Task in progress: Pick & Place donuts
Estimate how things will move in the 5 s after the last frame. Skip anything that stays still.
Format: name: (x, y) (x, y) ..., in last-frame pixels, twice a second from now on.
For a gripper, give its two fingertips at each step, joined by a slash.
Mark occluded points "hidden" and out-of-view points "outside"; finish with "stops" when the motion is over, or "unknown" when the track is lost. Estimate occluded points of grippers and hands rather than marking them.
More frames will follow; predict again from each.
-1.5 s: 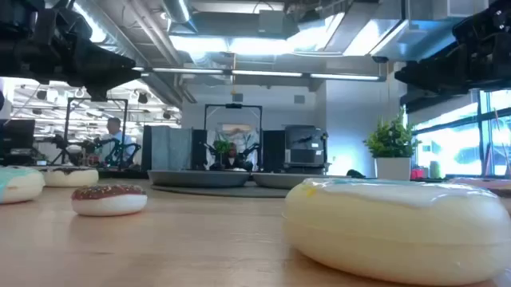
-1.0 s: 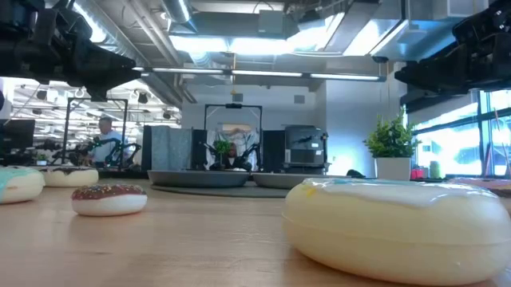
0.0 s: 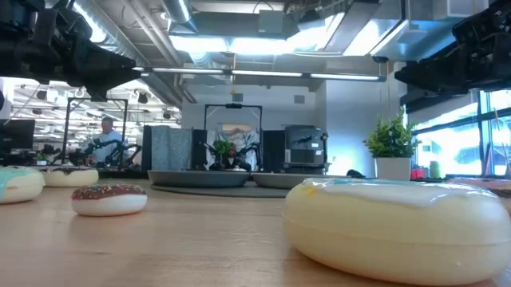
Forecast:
robot's left gripper: (140, 75)/(136, 66) (140, 75)/(136, 66) (140, 75)/(136, 66) (140, 75)/(136, 67) (140, 75)/(136, 66) (141, 75)/(136, 67) (141, 75)/(137, 68) (142, 74)/(137, 65) (143, 73)/(138, 54) (117, 109)/(125, 100) (65, 155)/(77, 159)

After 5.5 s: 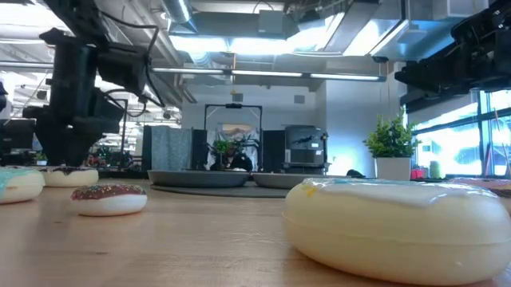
cream donut with chocolate drizzle: (69, 177) (69, 176) (69, 176) (170, 116) (192, 150) (198, 163) (198, 163) (199, 168) (198, 175) stops
robot's left gripper: (56, 167)/(71, 173) (60, 170)/(68, 173) (63, 170)/(67, 171) (164, 119)/(166, 119) (185, 150)/(187, 149) (189, 163)/(192, 163) (189, 163)/(192, 163) (187, 163)/(194, 163) (175, 151)/(184, 150) (151, 97)/(153, 93) (62, 114)/(49, 114)

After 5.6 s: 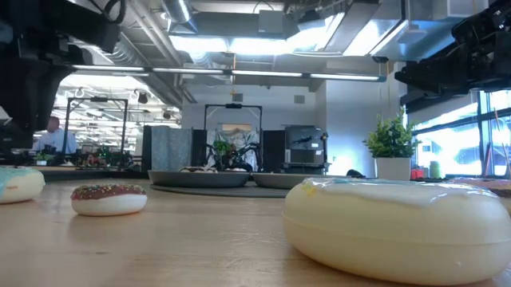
mint iced donut: (2, 185) (2, 185) (2, 185) (2, 185) (2, 185) (33, 167) (80, 151) (171, 149) (178, 164) (176, 171) (176, 171)
robot's left gripper: (39, 129)/(30, 130) (43, 137)/(39, 136) (47, 147)/(27, 147) (35, 149)/(6, 148) (12, 174)/outside (15, 174)/(5, 175) (113, 134)/(113, 133) (159, 144)/(160, 144) (169, 161)/(170, 161) (169, 165)/(169, 165) (167, 165)/(171, 165)

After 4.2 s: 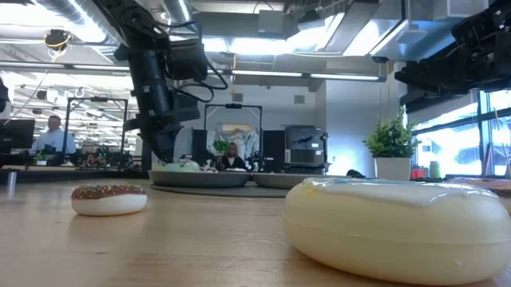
small brown iced donut: (497, 200) (497, 200) (497, 200) (497, 200) (497, 200) (497, 200) (497, 200) (497, 200) (484, 188) (405, 142) (309, 121)
robot's left gripper: (168, 165)/(169, 165) (169, 165)/(169, 165) (166, 157)/(172, 156) (207, 102)/(213, 98) (221, 66)/(223, 58) (218, 60)/(219, 52) stops
robot's right gripper: (403, 72)/(397, 76) (403, 72)/(397, 76) (403, 69)/(397, 74) (402, 39)/(393, 45) (452, 106)/(431, 113) (483, 180)/(457, 179) (508, 193)/(477, 192) (506, 192)/(477, 193) (496, 192)/(486, 193) (375, 116)/(374, 117) (306, 111)/(306, 111)

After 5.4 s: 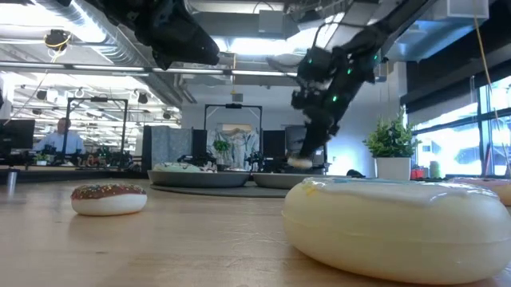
small chocolate donut with sprinkles: (109, 200) (109, 200) (109, 200) (109, 200) (109, 200) (109, 200) (109, 200) (109, 200) (109, 200) (105, 200) (162, 150)
robot's left gripper: (218, 61)/(218, 53) (218, 61)/(218, 53) (218, 61)/(218, 53) (218, 61)/(218, 53) (218, 61)/(218, 53) (217, 60)/(217, 52) (183, 105)/(164, 100) (119, 175)/(90, 175) (108, 202)/(81, 205) (105, 202)/(85, 203) (154, 133)/(152, 131)
robot's right gripper: (302, 156)/(302, 156) (299, 167)/(299, 167) (299, 167)/(300, 167) (300, 167)/(300, 167) (299, 167)/(300, 167) (293, 129)/(294, 130) (331, 101)/(329, 104) (342, 126)/(343, 127) stops

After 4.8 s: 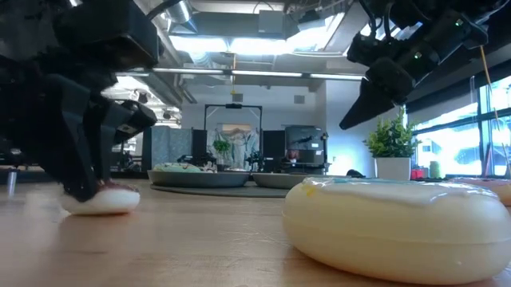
small chocolate donut with sprinkles: (100, 199) (255, 78) (281, 132) (290, 164) (291, 171) stops
robot's left gripper: (99, 197)/(91, 198) (258, 75)/(259, 75) (284, 130)/(285, 130) (296, 164)/(297, 164) (293, 170)/(293, 171) (291, 171)/(293, 171) (289, 171)/(294, 171) (278, 151)/(284, 151) (280, 120)/(283, 116) (256, 96)/(259, 89) (253, 96)/(258, 91)
robot's right gripper: (342, 126)/(343, 126) (343, 126)/(343, 127) (353, 135)/(351, 134) (354, 136)/(352, 135) (354, 136)/(352, 135) (354, 136)/(352, 135) (354, 136)/(352, 135) (354, 135)/(353, 134) (490, 103)/(471, 109) outside outside

